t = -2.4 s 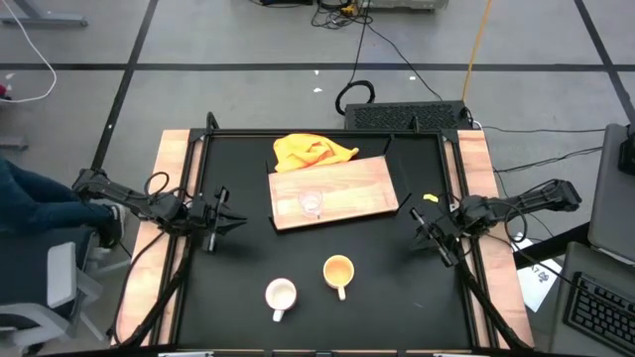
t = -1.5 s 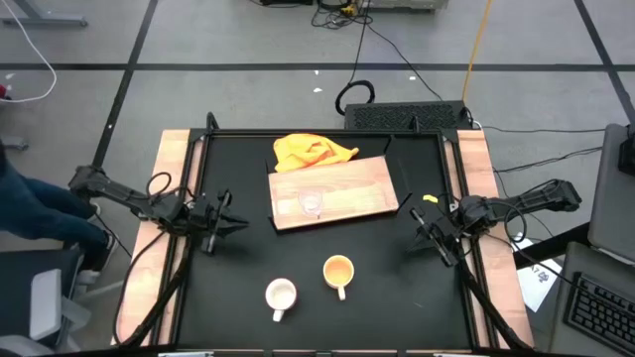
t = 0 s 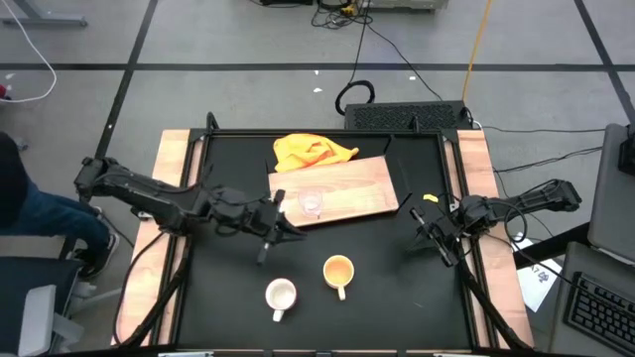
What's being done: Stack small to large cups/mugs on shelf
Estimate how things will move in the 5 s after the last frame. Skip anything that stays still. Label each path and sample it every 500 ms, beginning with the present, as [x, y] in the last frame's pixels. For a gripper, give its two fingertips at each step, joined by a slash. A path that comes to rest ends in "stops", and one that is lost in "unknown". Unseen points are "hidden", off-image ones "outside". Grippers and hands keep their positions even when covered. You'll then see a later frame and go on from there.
left gripper: [305, 238]/[306, 235] [313, 239]/[315, 236] [322, 240]/[324, 237] [332, 244]/[334, 241] [336, 255]/[338, 251] [334, 261]/[337, 247] [333, 265]/[336, 247] stops

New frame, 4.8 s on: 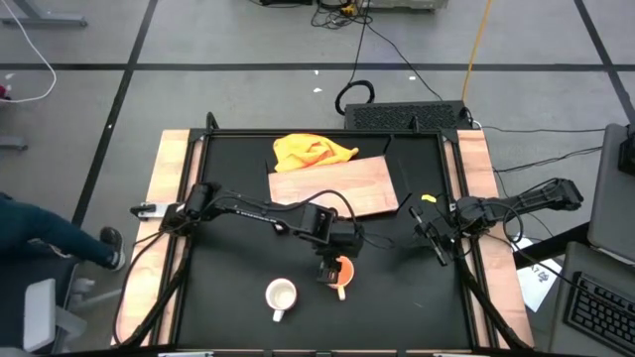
yellow mug: [338, 273] [338, 273] [338, 273] [338, 273] [338, 273] [338, 274] [336, 276] [336, 272] [335, 262] [333, 257] [332, 253]
left gripper: [336, 270]/[338, 250] [337, 266]/[339, 247] [336, 266]/[338, 247] [336, 267]/[338, 249] [337, 267]/[338, 252] [336, 265]/[337, 256] [335, 264]/[336, 259] [334, 260]/[335, 256] [333, 250]/[334, 246] [331, 246]/[332, 242] [329, 242]/[330, 238]

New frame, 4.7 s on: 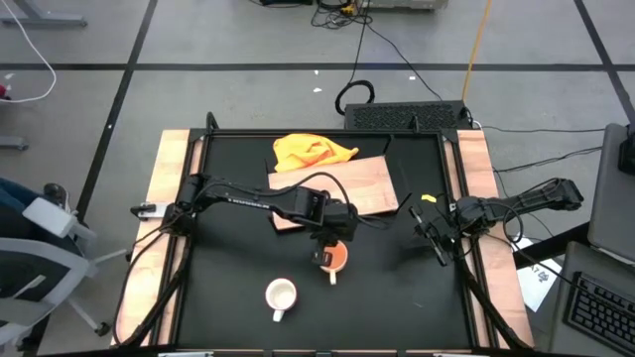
yellow mug: [332, 257] [332, 250] [333, 243] [337, 235] [340, 227] [343, 200] [346, 200] [343, 199] [340, 198] stops
left gripper: [330, 246]/[331, 242] [328, 240]/[329, 236] [329, 232]/[330, 228] [332, 224]/[333, 220] [335, 215]/[335, 211] [337, 189]/[337, 185] [342, 188]/[342, 184] [340, 188]/[340, 184] [338, 187]/[338, 183] [336, 186]/[336, 182] [339, 191]/[340, 187]

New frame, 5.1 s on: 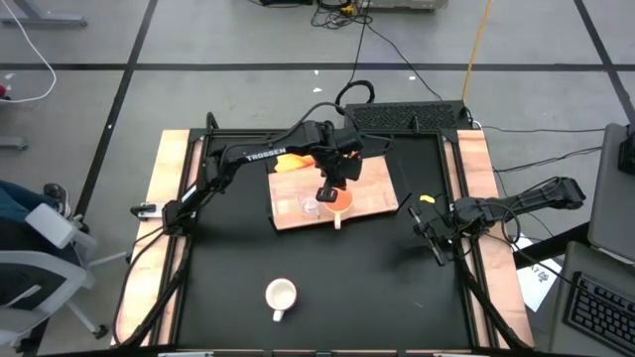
left gripper: [339, 191]/[340, 187] [339, 190]/[340, 186] [340, 186]/[340, 182] [340, 185]/[340, 181] [340, 185]/[340, 181] [341, 186]/[341, 180] [342, 188]/[342, 178] stops

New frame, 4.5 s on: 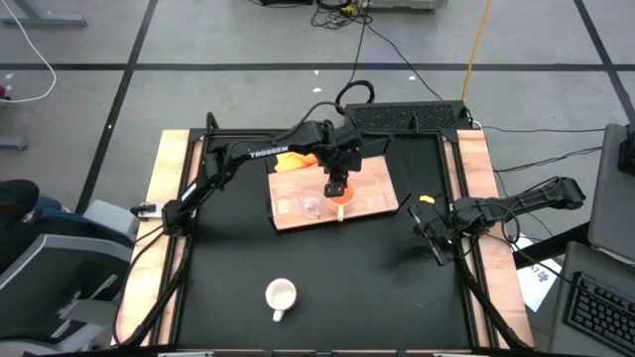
left gripper: [343, 189]/[342, 175] [344, 188]/[342, 174] [344, 187]/[342, 173] [344, 187]/[342, 173] [345, 189]/[343, 176] [345, 190]/[343, 178] [344, 190]/[342, 178] [344, 190]/[342, 177] [344, 188]/[342, 175] [343, 185]/[341, 173] [334, 181]/[332, 167]

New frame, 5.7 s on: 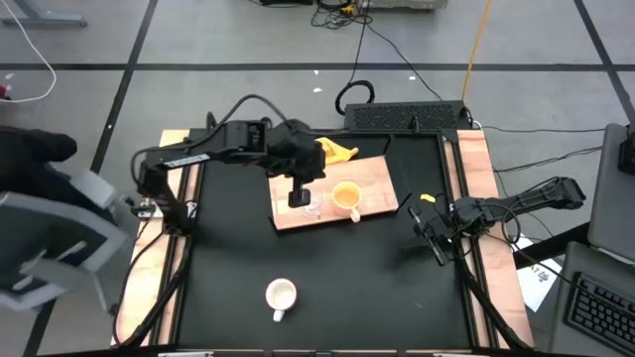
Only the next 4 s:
left gripper: [319, 182]/[316, 169] [300, 185]/[299, 182] [286, 203]/[286, 200] [281, 208]/[281, 205] [275, 209]/[275, 206] [264, 206]/[264, 203] [258, 208]/[258, 205] [258, 212]/[258, 209] [258, 214]/[258, 211]
right gripper: [404, 247]/[402, 244] [404, 247]/[402, 244] [401, 241]/[400, 238] [388, 233]/[387, 230] [382, 234]/[381, 231] [381, 233]/[380, 230] stops

